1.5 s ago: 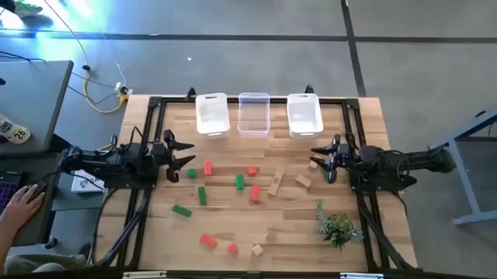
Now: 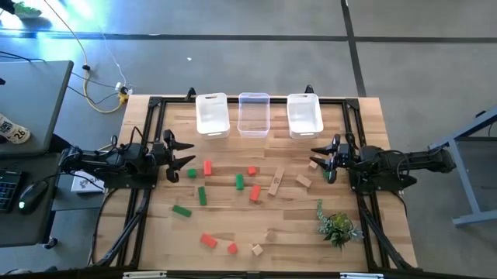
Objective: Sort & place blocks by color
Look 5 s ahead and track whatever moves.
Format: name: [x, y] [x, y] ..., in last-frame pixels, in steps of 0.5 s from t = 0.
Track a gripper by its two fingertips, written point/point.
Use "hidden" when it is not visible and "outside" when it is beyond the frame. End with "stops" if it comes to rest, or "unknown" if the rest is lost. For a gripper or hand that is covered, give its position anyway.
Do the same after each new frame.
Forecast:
robot's right gripper: [309, 157]/[311, 150] [309, 157]/[311, 150] [309, 157]/[311, 150] [309, 157]/[311, 150] [309, 157]/[311, 150] [310, 157]/[311, 150] [317, 148]/[318, 141] [325, 137]/[328, 126] [310, 147]/[314, 136] [303, 169]/[309, 160] [302, 180]/[309, 170]

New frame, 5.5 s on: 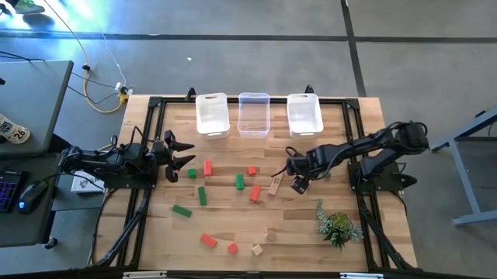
robot's left gripper: [195, 147]/[196, 156] [195, 147]/[196, 156] [195, 147]/[195, 156] [188, 139]/[189, 148] [191, 135]/[194, 144] [197, 142]/[200, 151] [194, 159]/[196, 167] [189, 165]/[191, 174] [189, 168]/[191, 176] stops
robot's right gripper: [300, 182]/[307, 173] [301, 187]/[307, 178] [301, 185]/[303, 181] [281, 161]/[284, 156] [291, 118]/[295, 113] [303, 113]/[307, 110] [302, 122]/[306, 119] [301, 121]/[307, 116] [300, 122]/[308, 116] stops

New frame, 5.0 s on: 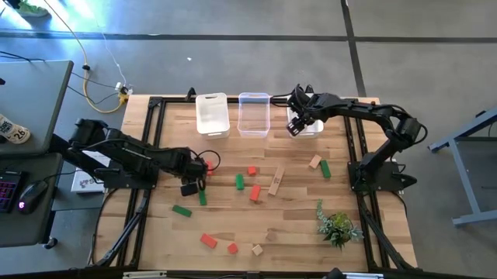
robot's left gripper: [192, 171]/[193, 176] [198, 166]/[199, 171] [208, 141]/[210, 146] [204, 120]/[207, 125] [203, 116]/[207, 120] [203, 114]/[209, 119] [209, 120]/[214, 126] [208, 132]/[213, 138] [205, 149]/[209, 156] [205, 159]/[208, 166] [201, 165]/[204, 172]
robot's right gripper: [297, 124]/[304, 118] [293, 125]/[300, 119] [282, 126]/[289, 120] [267, 139]/[272, 132] [258, 153]/[262, 144] [255, 165]/[257, 155] [254, 176]/[253, 165] [249, 174]/[248, 164] [249, 174]/[248, 164] [250, 175]/[249, 166] [250, 173]/[249, 168]

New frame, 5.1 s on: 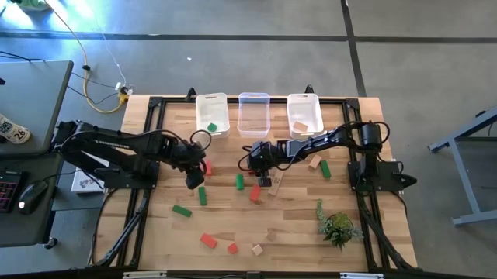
red cube: [252, 170] hidden [254, 119] [259, 114] [259, 117] [254, 126] stops
long green block: [182, 211] [182, 211] [182, 211] [182, 211] [182, 211] [182, 211] hidden hidden hidden hidden [206, 142]
robot's left gripper: [199, 166]/[203, 174] [195, 177]/[197, 186] [190, 184]/[192, 193] [185, 188]/[187, 197] [180, 196]/[181, 206] [182, 203]/[181, 212] [182, 207]/[181, 217] [182, 208]/[182, 213] [185, 205]/[185, 209] [193, 183]/[194, 186] [208, 142]/[210, 145]
robot's right gripper: [250, 173]/[249, 168] [248, 154]/[248, 149] [252, 120]/[254, 115] [256, 117]/[259, 113] [257, 119]/[260, 114] [256, 120]/[260, 113] [256, 120]/[260, 112] [255, 121]/[259, 113] [253, 127]/[257, 118] [257, 148]/[260, 139] [258, 165]/[262, 156]

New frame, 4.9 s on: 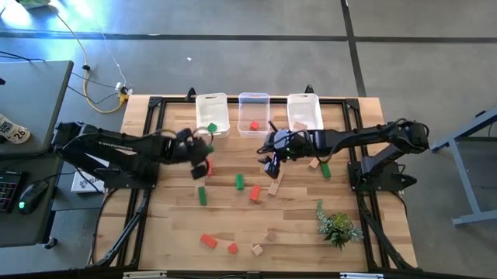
long green block: [205, 148] [210, 120] [210, 118] hidden hidden hidden hidden hidden hidden hidden [211, 126]
robot's left gripper: [205, 150]/[207, 153] [208, 120]/[211, 123] [208, 118]/[211, 122] [210, 118]/[215, 123] [220, 122]/[225, 128] [224, 129]/[228, 135] [224, 130]/[228, 136] [223, 130]/[227, 136] [217, 138]/[220, 145] [219, 151]/[222, 159] [220, 167]/[221, 176]
robot's right gripper: [258, 161]/[262, 152] [261, 177]/[264, 168] [266, 200]/[269, 191] [270, 226]/[271, 214] [273, 238]/[270, 226] [273, 243]/[267, 233] [273, 243]/[267, 233] [271, 240]/[267, 233] [262, 223]/[260, 218] [260, 184]/[259, 178] [282, 132]/[284, 127]

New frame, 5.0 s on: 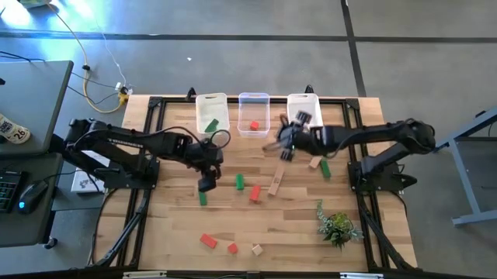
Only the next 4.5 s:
long red block: [208, 241] [208, 241] [208, 241] [208, 241] [208, 241] [209, 241] [210, 242] [217, 228] [227, 210] [239, 184]
robot's left gripper: [220, 167]/[221, 176] [216, 183]/[216, 193] [209, 204]/[206, 213] [206, 216]/[203, 226] [202, 229]/[199, 239] [208, 234]/[204, 243] [209, 235]/[205, 244] [211, 233]/[209, 238] [225, 207]/[224, 213] [238, 179]/[238, 184]
robot's right gripper: [282, 132]/[284, 127] [297, 112]/[301, 108] [297, 118]/[301, 115] [297, 120]/[303, 116] [292, 123]/[300, 118] [280, 124]/[287, 118] [278, 126]/[285, 120] [273, 135]/[280, 129] [259, 157]/[264, 150] [250, 171]/[254, 164]

